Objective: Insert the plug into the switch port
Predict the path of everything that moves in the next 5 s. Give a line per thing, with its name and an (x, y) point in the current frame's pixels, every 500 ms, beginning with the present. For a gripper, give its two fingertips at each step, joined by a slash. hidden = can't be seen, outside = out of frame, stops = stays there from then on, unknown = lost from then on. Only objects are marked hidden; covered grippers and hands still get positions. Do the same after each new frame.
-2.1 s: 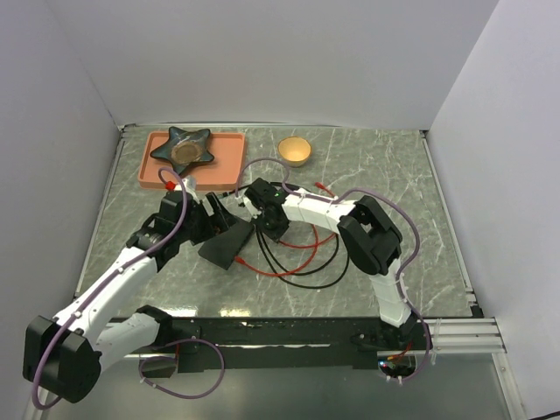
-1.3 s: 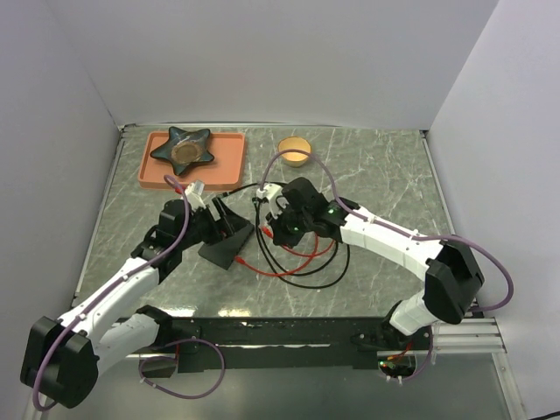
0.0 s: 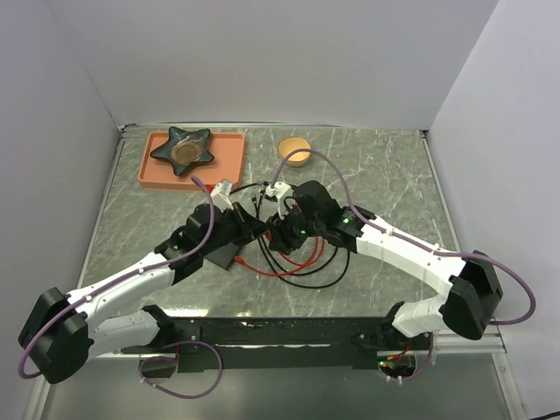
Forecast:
red ethernet cable: (300, 241) (298, 239) (297, 238) (297, 238) (298, 240) (294, 250) (281, 267) (287, 267) (283, 271) (320, 230) (311, 238)
robot's left gripper: (269, 225)/(269, 225) (265, 223)/(266, 223) (264, 223)/(265, 223) (264, 223)/(264, 223) (263, 223)/(264, 223) (238, 218)/(253, 209) (230, 216)/(246, 211) (233, 218)/(250, 214) (234, 218)/(252, 215) (232, 220)/(251, 216) (235, 224)/(258, 217)
robot's right gripper: (269, 247)/(277, 238) (265, 236)/(269, 233) (266, 236)/(267, 235) (264, 236)/(265, 235) (263, 236)/(263, 236) (274, 254)/(274, 254) (282, 273)/(281, 272) (287, 284)/(286, 282) (291, 284)/(290, 282) (298, 229)/(299, 228) (283, 232)/(284, 231)

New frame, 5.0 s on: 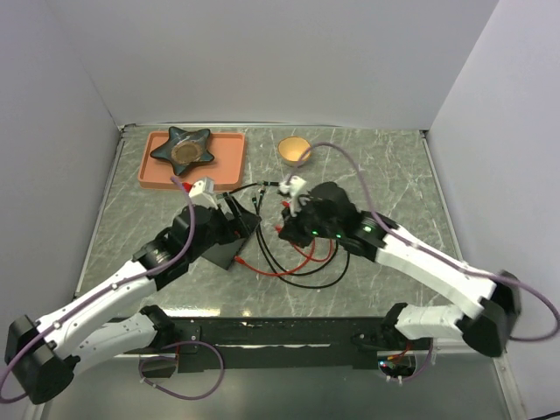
red ethernet cable: (311, 239) (305, 244) (306, 248) (303, 246) (298, 243) (296, 242) stops
robot's left gripper: (235, 223)/(258, 216) (200, 224)/(218, 208) (204, 243)/(220, 227) (198, 241)/(215, 227) (207, 230)/(225, 220) (209, 231)/(226, 223) (212, 232)/(227, 225) (213, 231)/(228, 224) stops
robot's right gripper: (280, 234)/(281, 233) (264, 251)/(265, 250) (275, 258)/(276, 257) (261, 257)/(262, 256) (253, 255)/(254, 254) (250, 256)/(251, 255) stops

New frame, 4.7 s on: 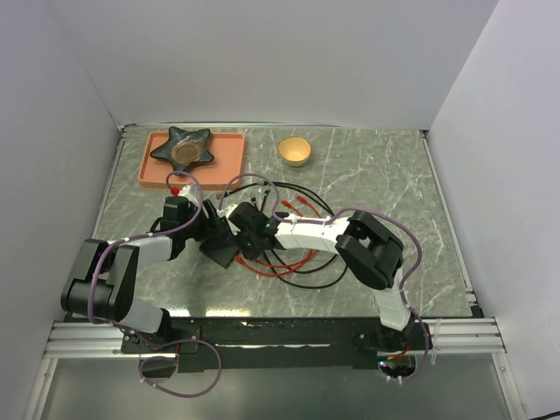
black network switch: (227, 241) (229, 241) (231, 242) (233, 244) (235, 249) (230, 255) (227, 255) stops
robot's left gripper: (217, 230)/(231, 224) (218, 230)/(232, 224) (220, 232)/(233, 226) (224, 234)/(237, 229) (227, 239)/(240, 234) (222, 248)/(235, 242) (217, 250)/(232, 243) (212, 251)/(231, 243) (205, 240)/(228, 230) (192, 194)/(215, 184) (199, 197)/(216, 182)
robot's right gripper: (246, 255)/(247, 254) (247, 255)/(248, 254) (248, 256)/(249, 255) (251, 258)/(252, 257) (255, 262)/(256, 260) (252, 267)/(254, 265) (250, 265)/(251, 264) (245, 263)/(249, 259) (239, 253)/(257, 234) (246, 245)/(268, 226) (252, 218)/(278, 209)

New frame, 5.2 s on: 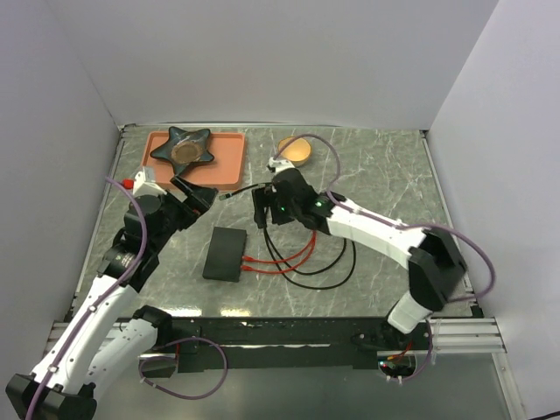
red ethernet cable: (288, 248) (288, 248) (288, 248) (286, 248) (299, 264) (304, 271) stops
red ethernet cable: (289, 236) (289, 236) (289, 236) (287, 237) (299, 259) (305, 269) stops
black ethernet cable: (308, 235) (308, 235) (308, 235) (315, 226) (331, 190) (372, 183) (393, 205) (331, 256) (333, 275) (326, 277) (326, 277)
black ethernet cable: (294, 223) (294, 223) (294, 223) (298, 216) (290, 212) (283, 219) stops
robot's left gripper: (197, 205)/(215, 189) (194, 198)/(213, 183) (193, 200)/(212, 186) (189, 201)/(210, 186) (187, 202)/(208, 188) (190, 202)/(210, 188) (194, 200)/(215, 187) (210, 201)/(229, 190) (223, 230)/(239, 221) (225, 228)/(240, 220) (229, 226)/(238, 221)
robot's right gripper: (256, 219)/(283, 211) (252, 217)/(277, 211) (257, 224)/(267, 221) (267, 222)/(267, 222) (341, 144)/(341, 144) (419, 136)/(419, 136) (463, 126)/(463, 126) (310, 210)/(310, 210) (273, 256)/(273, 256) (264, 257)/(264, 257) (266, 260)/(266, 260)

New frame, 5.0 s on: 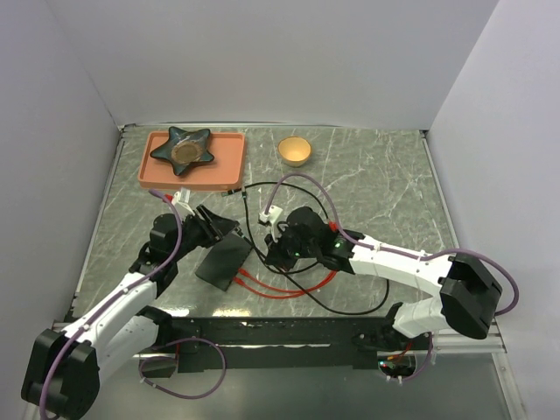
robot's left gripper: (230, 226)/(237, 222) (236, 225)/(242, 222) (242, 225)/(242, 224) (244, 226)/(245, 226) (240, 228)/(241, 228) (240, 229)/(241, 229) (239, 228)/(240, 228) (237, 227)/(238, 228) (237, 227)/(238, 227) (228, 223)/(239, 227) (205, 222)/(225, 215)
robot's right gripper: (266, 261)/(266, 261) (266, 263)/(266, 263) (265, 264)/(266, 262) (250, 256)/(261, 234) (240, 252)/(245, 237) (235, 245)/(236, 239) (236, 241)/(237, 238) (236, 244)/(237, 239) (235, 243)/(235, 241) (242, 243)/(243, 242) (265, 249)/(267, 248)

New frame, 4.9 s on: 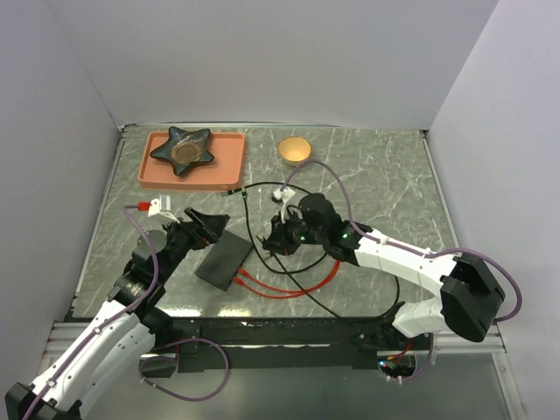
robot's left gripper: (208, 221)/(227, 215) (205, 236)/(229, 225) (206, 245)/(225, 234) (214, 244)/(230, 234) (215, 243)/(230, 235) (215, 243)/(229, 235) (216, 243)/(229, 235) (216, 243)/(229, 236) (217, 243)/(229, 237) (220, 241)/(230, 237) (221, 240)/(233, 235)
robot's right gripper: (264, 246)/(265, 244) (268, 265)/(270, 264) (259, 266)/(260, 264) (257, 272)/(258, 270) (256, 272)/(257, 270) (252, 269)/(253, 267) stops

